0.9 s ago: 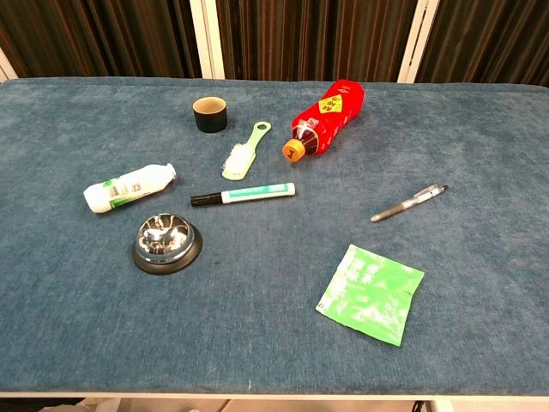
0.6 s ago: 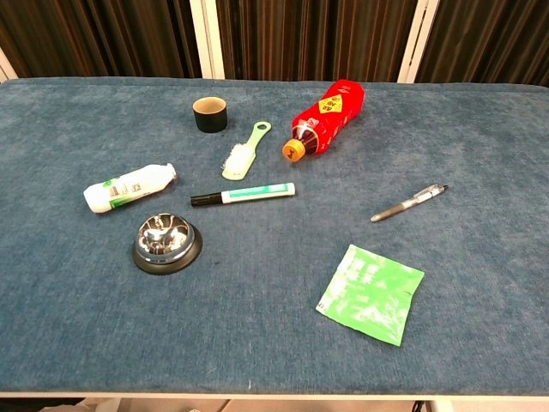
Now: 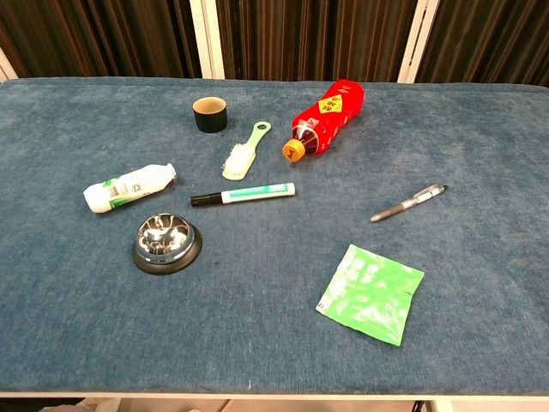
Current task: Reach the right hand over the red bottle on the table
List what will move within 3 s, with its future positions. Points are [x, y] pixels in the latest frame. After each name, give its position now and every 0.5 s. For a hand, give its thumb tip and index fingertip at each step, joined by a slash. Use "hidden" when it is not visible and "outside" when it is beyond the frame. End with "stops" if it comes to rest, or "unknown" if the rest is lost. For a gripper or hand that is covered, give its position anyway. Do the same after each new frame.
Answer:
clear ballpoint pen: [410, 203] [410, 203] [410, 203] [410, 203] [409, 202] [403, 189] [356, 113]
right robot hand: outside [489, 197]/[453, 145] [420, 199]/[404, 171] [420, 205]/[409, 183] [416, 207]/[410, 193] [410, 194]/[408, 184] [368, 120]/[365, 109]

